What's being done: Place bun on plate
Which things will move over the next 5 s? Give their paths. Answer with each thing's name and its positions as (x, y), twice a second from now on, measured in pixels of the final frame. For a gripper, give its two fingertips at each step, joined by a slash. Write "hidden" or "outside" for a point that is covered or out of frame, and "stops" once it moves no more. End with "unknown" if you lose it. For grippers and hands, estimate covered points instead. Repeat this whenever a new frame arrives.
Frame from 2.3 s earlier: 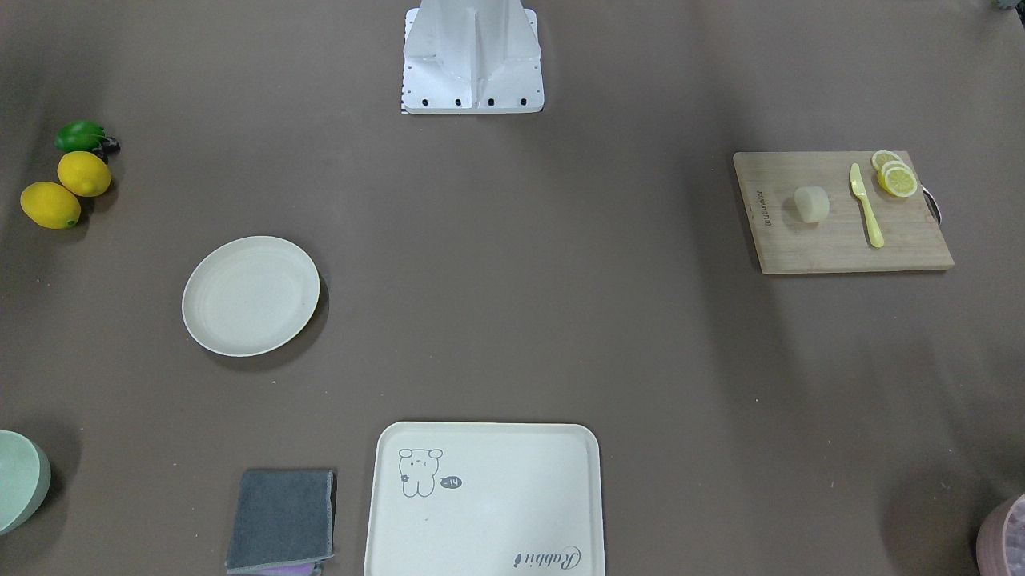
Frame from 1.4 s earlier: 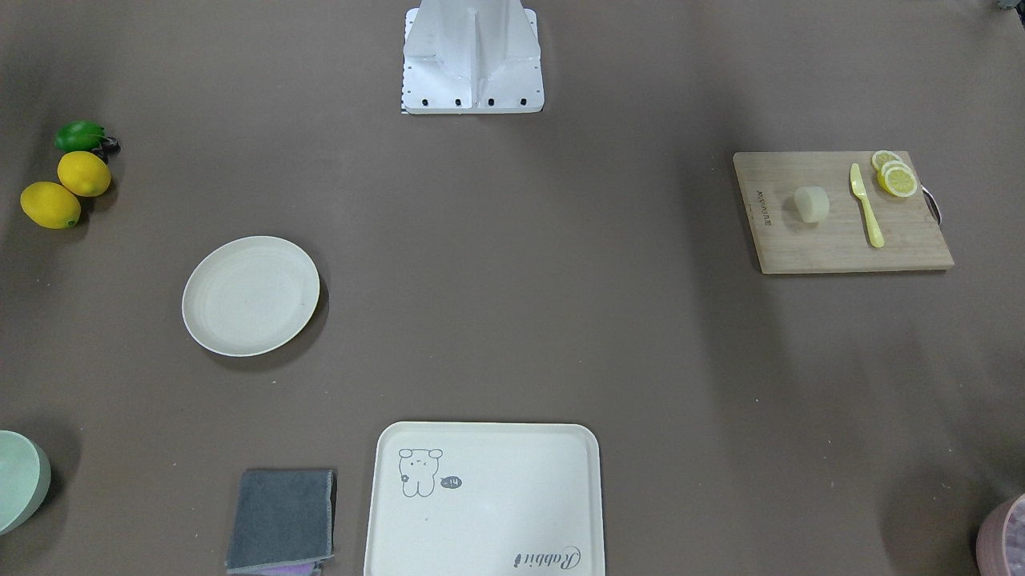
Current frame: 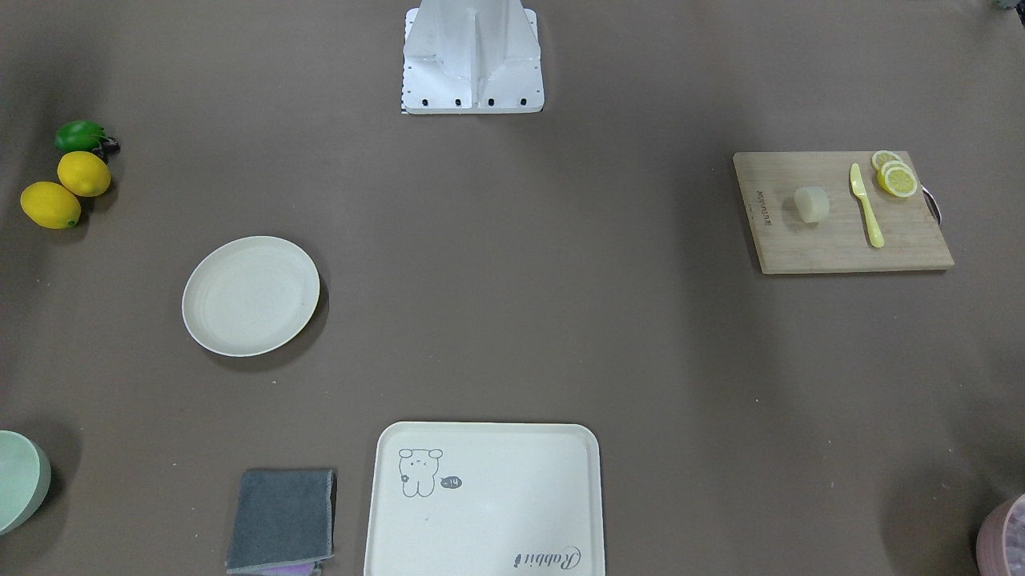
round cream plate: (251, 296) (251, 296) (251, 296) (251, 296) (258, 290) (272, 278) (287, 265) (329, 254) (431, 243) (458, 243) (485, 242)
robot's right gripper: outside outside (107, 257)/(51, 263) (227, 261)/(178, 266) (227, 265)/(190, 268) (219, 268)/(193, 270) (218, 267)/(214, 267) (264, 258)/(262, 259) (378, 242)/(376, 242) (447, 227)/(444, 227) (455, 237)/(431, 238)

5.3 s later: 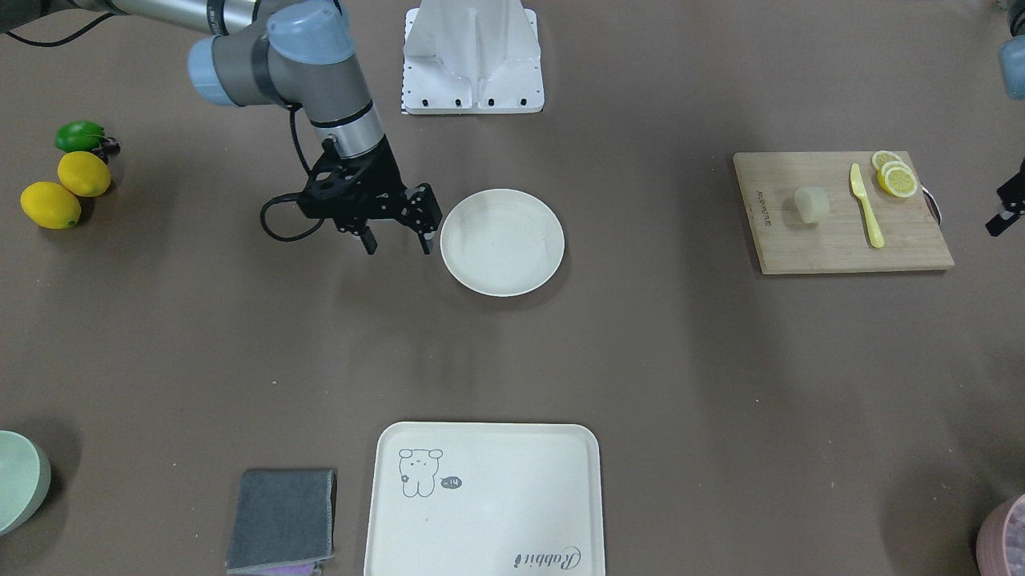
pale bun: (810, 205) (810, 205) (810, 205) (810, 205) (808, 200) (789, 200) (727, 209) (643, 221) (558, 233) (495, 242) (495, 242)
robot's left gripper: outside/(991, 234) (933, 232)/(884, 224) (858, 221)/(810, 218) (838, 213)/(792, 210) (817, 213)/(796, 211) (795, 201)/(788, 200) (720, 222)/(713, 220) (578, 239)/(570, 238) (506, 240)/(495, 239) (512, 240)/(475, 235) (532, 243)/(481, 236)
robot's right gripper: (427, 253)/(376, 253) (266, 267)/(198, 268) (56, 246)/outside outside outside outside outside outside stops

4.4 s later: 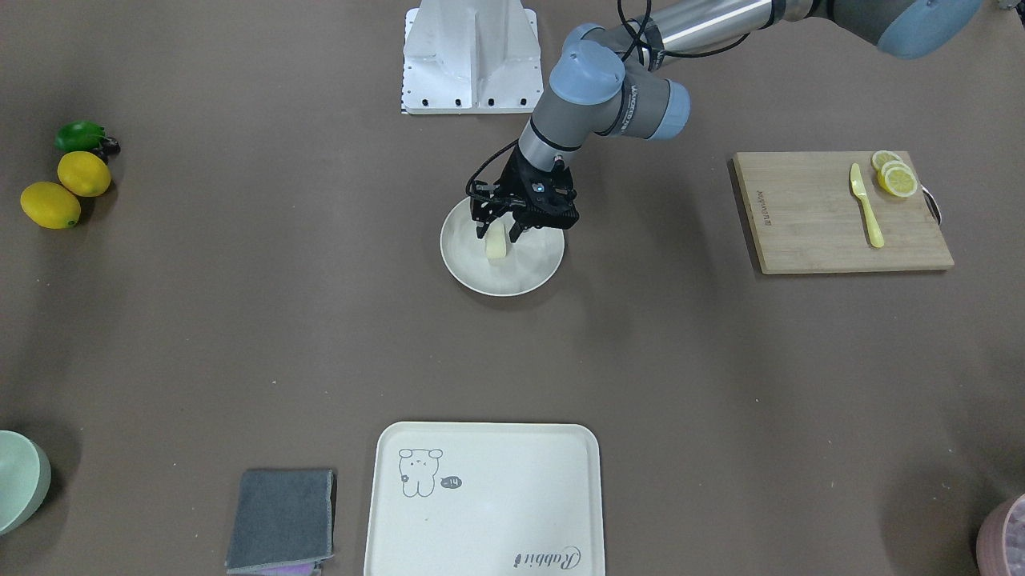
robot's left gripper: (506, 241)/(480, 237) (520, 239)/(471, 232) (635, 249)/(576, 246) (922, 256)/(844, 248) outside outside outside outside stops

